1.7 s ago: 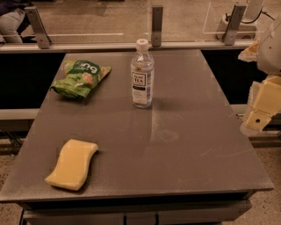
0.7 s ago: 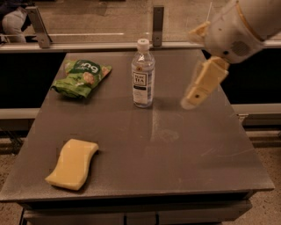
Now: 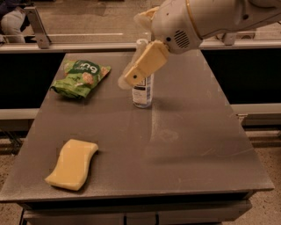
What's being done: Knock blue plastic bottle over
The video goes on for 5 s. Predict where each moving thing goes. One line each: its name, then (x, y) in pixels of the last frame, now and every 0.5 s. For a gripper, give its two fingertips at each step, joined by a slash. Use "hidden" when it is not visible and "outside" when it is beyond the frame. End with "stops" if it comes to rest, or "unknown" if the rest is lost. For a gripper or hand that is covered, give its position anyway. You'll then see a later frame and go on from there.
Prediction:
robot gripper with yellow fingers: (122, 85)/(136, 18) (127, 88)/(144, 25) (127, 90)/(144, 28) (123, 92)/(140, 29) (119, 94)/(136, 30) (119, 97)/(136, 31) (119, 97)/(137, 31) (119, 97)/(137, 31) (119, 97)/(137, 31) (118, 91)/(132, 25) (116, 86)/(128, 20)

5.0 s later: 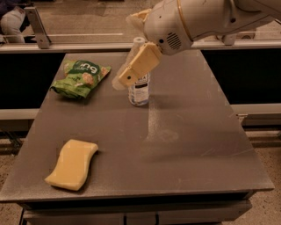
clear plastic bottle with white cap: (139, 75) (140, 74) (142, 73) (145, 75) (145, 75) (144, 74) (145, 74) (144, 73) (144, 73) stops
robot gripper with yellow fingers: (116, 86)/(128, 20) (120, 86)/(134, 21) (124, 87)/(140, 22) (134, 86)/(155, 26) (142, 90)/(167, 34) (144, 99)/(165, 48) (141, 105)/(160, 60) (137, 107)/(154, 64) (131, 102)/(148, 56) (129, 99)/(144, 61) (129, 97)/(141, 65)

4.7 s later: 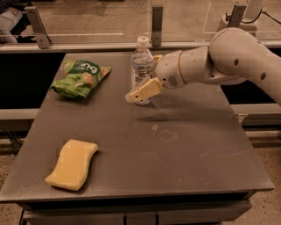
clear plastic bottle with white cap: (142, 74) (141, 74) (140, 74) (138, 77) (137, 87) (135, 96) (135, 102) (134, 101) (132, 100) (132, 102) (131, 103)
robot gripper with yellow fingers: (129, 98)/(143, 62) (130, 96)/(140, 66) (131, 93)/(138, 69) (132, 94)/(136, 74) (134, 102)/(136, 82) (135, 111)/(136, 90) (138, 116)/(137, 96) (136, 115)/(135, 95) (134, 116)/(134, 94) (132, 121)/(133, 84) (135, 112)/(137, 71)

